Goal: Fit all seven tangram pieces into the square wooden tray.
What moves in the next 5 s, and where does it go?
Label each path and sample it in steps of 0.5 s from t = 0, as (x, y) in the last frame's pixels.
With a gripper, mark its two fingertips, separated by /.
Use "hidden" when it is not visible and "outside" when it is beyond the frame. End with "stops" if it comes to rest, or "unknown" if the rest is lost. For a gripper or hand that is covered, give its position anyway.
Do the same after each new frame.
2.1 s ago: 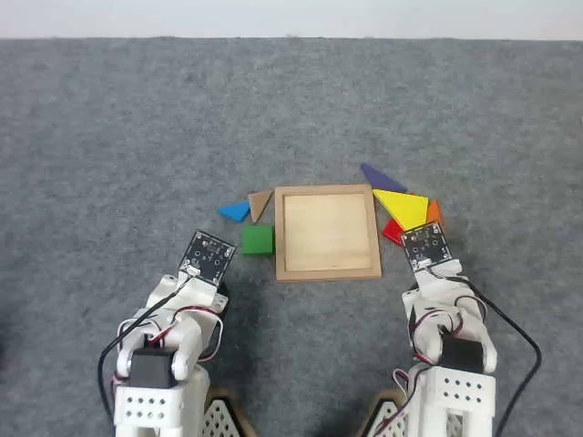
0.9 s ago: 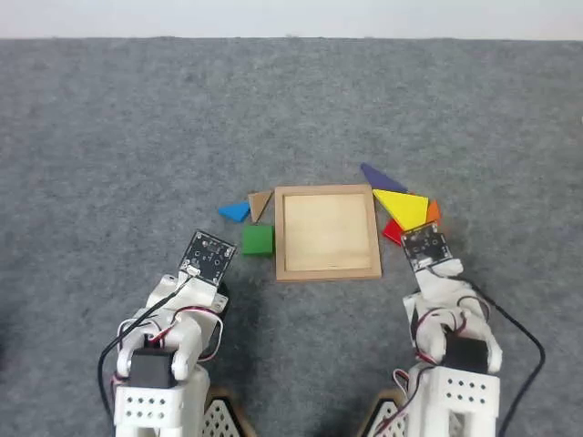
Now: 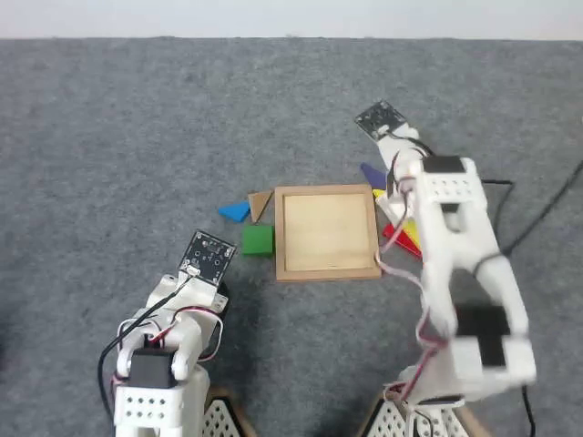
yellow large triangle: (407, 212) (407, 212) (414, 231) (417, 260) (414, 273) (426, 275) (445, 277) (464, 279) (464, 279) (465, 280) (472, 289)
red large triangle: (408, 229) (408, 229) (412, 239) (420, 247) hidden hidden hidden (422, 247) stops
right gripper: (401, 207)/(422, 192) (394, 218)/(427, 196) (401, 215)/(420, 202) (420, 210)/(431, 206) (415, 239)/(438, 234) (419, 257)/(446, 251) (444, 252)/(464, 250) (468, 247)/(482, 249) (452, 257)/(466, 258) (458, 258)/(475, 259) (466, 268)/(484, 272)

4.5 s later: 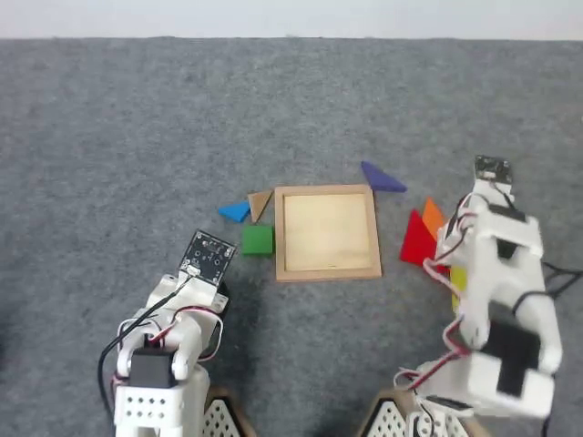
yellow large triangle: (465, 280) (472, 289) (479, 297) (478, 297) (476, 295) (477, 290) (488, 279) (482, 283) (482, 284) stops
right gripper: (458, 258)/(475, 259) (466, 268)/(484, 272) (474, 279)/(494, 285) (474, 281)/(495, 289) (471, 280)/(494, 290) (472, 277)/(497, 288) (484, 267)/(509, 281) (478, 269)/(506, 284) (470, 276)/(503, 295) (471, 279)/(503, 297) (472, 281)/(503, 300)

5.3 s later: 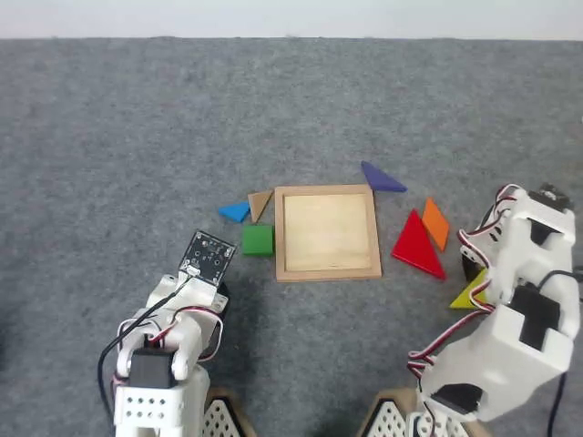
yellow large triangle: (484, 290) (478, 280) (474, 272) (474, 270) (474, 271) (476, 272) (477, 273) (471, 263) (435, 237) (352, 216) (322, 220)
right gripper: (473, 282)/(503, 301) (469, 271)/(498, 289) (461, 241)/(491, 253) (460, 247)/(493, 257) (460, 264)/(494, 275) (461, 268)/(494, 281) (462, 269)/(495, 284) (457, 258)/(489, 271) (423, 229)/(455, 235) (337, 214)/(368, 207) (307, 221)/(339, 211)

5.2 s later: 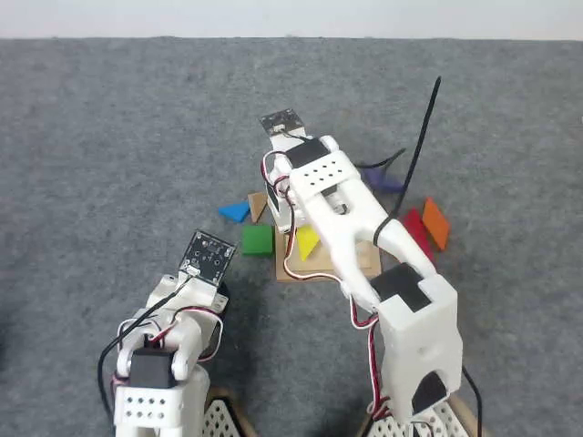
yellow large triangle: (310, 222) (303, 225) (301, 227) (299, 229) (295, 230) (290, 232) (285, 234) stops
square wooden tray: (327, 232) (327, 232) (325, 233) (322, 234) (320, 235) (316, 236) stops
green square: (258, 240) (258, 240) (256, 240) (255, 240) (252, 240) (249, 240) stops
right gripper: (295, 224)/(327, 213) (289, 226)/(321, 214) (293, 222)/(326, 211) (296, 218)/(331, 207) (318, 215)/(352, 206) (352, 211)/(386, 206) (386, 208)/(419, 206) (392, 217)/(426, 215) (390, 229)/(427, 227) (389, 242)/(428, 238) (390, 239)/(428, 235)

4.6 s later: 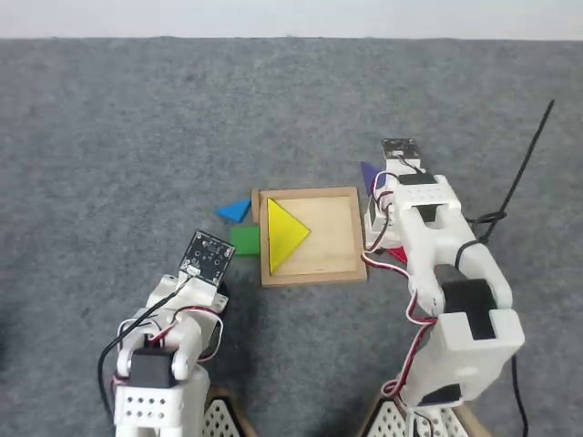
red large triangle: (413, 244) (411, 242) (409, 241) (407, 239) (406, 238) (407, 235) (412, 228) (416, 224) stops
right gripper: (389, 244)/(428, 240) (390, 237)/(428, 234) (390, 234)/(427, 232) (386, 236)/(424, 235) (386, 236)/(422, 236) (389, 230)/(418, 230) (368, 215)/(389, 211) (367, 201)/(386, 195) (410, 210)/(436, 206) (396, 224)/(433, 222) (391, 221)/(431, 221)

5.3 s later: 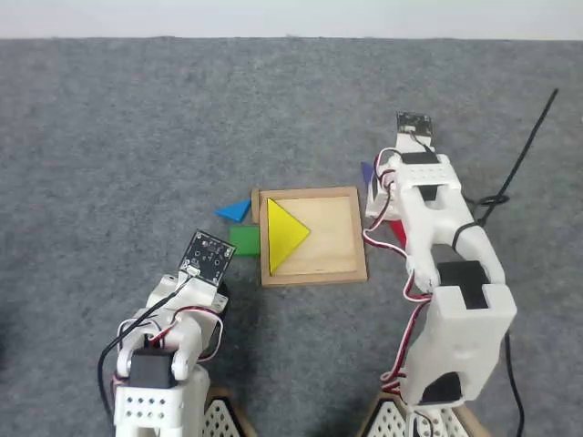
red large triangle: (414, 220) (409, 214) (407, 211) (409, 211) (408, 211) (408, 211) (411, 211) (413, 208) hidden hidden hidden
right gripper: (390, 218)/(430, 219) (381, 207)/(425, 213) (378, 203)/(424, 214) (386, 201)/(433, 215) (379, 213)/(427, 221) (378, 218)/(424, 223) (384, 218)/(426, 223) (378, 215)/(415, 217) (330, 213)/(361, 198) (310, 220)/(328, 190) (313, 225)/(319, 191)

